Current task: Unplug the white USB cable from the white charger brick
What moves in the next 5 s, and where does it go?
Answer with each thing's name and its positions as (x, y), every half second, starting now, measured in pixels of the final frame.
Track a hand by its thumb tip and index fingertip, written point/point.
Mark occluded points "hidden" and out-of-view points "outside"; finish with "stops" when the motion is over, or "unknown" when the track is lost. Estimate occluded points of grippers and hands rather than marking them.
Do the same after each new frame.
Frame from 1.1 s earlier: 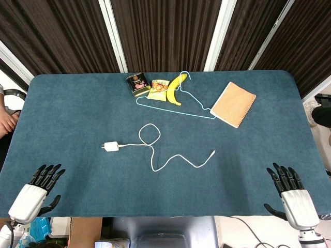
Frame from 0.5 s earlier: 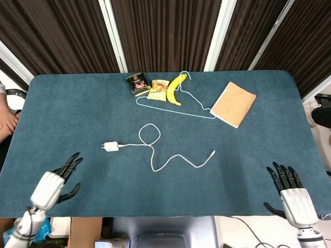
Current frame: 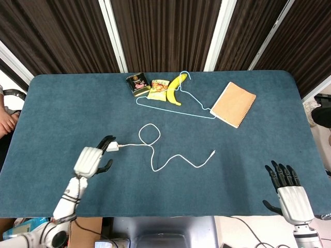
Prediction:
white charger brick: (111, 147) (111, 147) (111, 147) (114, 148) (119, 154) (122, 161) (129, 163) (133, 164) stops
white USB cable: (161, 149) (161, 149) (161, 149) (162, 150) (164, 154) (167, 162) (169, 163) (171, 164) stops
left hand: (112, 160)/(115, 137) (118, 152)/(121, 135) (114, 151)/(117, 138) (117, 152)/(118, 141) (122, 158)/(123, 148) (124, 166)/(126, 155) (130, 168)/(133, 157) (134, 169)/(137, 159) stops
right hand: (263, 201)/(265, 166) (263, 200)/(266, 165) (264, 200)/(267, 165) (257, 199)/(259, 164) (225, 190)/(225, 161) (179, 174)/(178, 157) (155, 166)/(155, 153) (146, 166)/(148, 156) (142, 167)/(144, 158) (141, 167)/(142, 161) (141, 167)/(142, 162)

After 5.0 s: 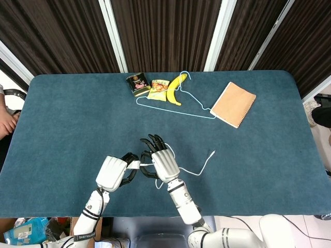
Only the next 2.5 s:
white charger brick: (132, 165) (133, 165) (127, 162) (122, 162) stops
white USB cable: (173, 164) (173, 164) (176, 164) (184, 164) (187, 166) (187, 166)
left hand: (136, 169)/(138, 159) (134, 169)/(137, 159) (128, 166)/(131, 156) (123, 167)/(126, 156) (119, 167)/(124, 154) (111, 164)/(118, 146)
right hand: (141, 167)/(142, 162) (145, 165)/(148, 161) (162, 161)/(165, 157) (186, 157)/(187, 149) (195, 155)/(190, 131) (211, 165)/(205, 134)

